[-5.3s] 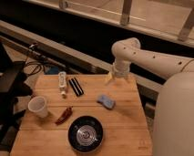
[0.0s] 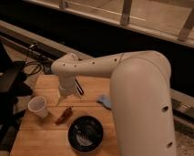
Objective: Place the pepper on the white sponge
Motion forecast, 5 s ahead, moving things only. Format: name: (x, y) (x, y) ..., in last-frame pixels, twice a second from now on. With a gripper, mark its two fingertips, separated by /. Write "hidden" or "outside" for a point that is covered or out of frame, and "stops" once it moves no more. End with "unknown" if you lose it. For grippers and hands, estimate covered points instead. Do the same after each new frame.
dark red pepper: (64, 116) (65, 115) (66, 114) (68, 112) (69, 111) (70, 110) (71, 109) (72, 107) (73, 106) (74, 105) (75, 103)
robot's right gripper: (59, 105)/(80, 99) (58, 107)/(78, 100) (56, 110)/(77, 104) (58, 115)/(78, 109) (52, 119)/(72, 113) (54, 121)/(70, 116) (60, 118)/(66, 116) (61, 117)/(64, 116) (63, 113)/(66, 112) (69, 104)/(72, 103) (75, 100)/(78, 100)

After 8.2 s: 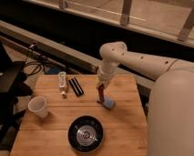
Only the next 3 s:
dark red pepper: (101, 94) (103, 93) (103, 93) (104, 96) (105, 99) (107, 99) (108, 99)
robot's right gripper: (101, 88)/(104, 88) (102, 88)/(105, 88) (103, 88)/(105, 88) (104, 91)/(105, 91) (103, 94)/(108, 94) (99, 96)/(115, 96) (100, 96)/(113, 96)

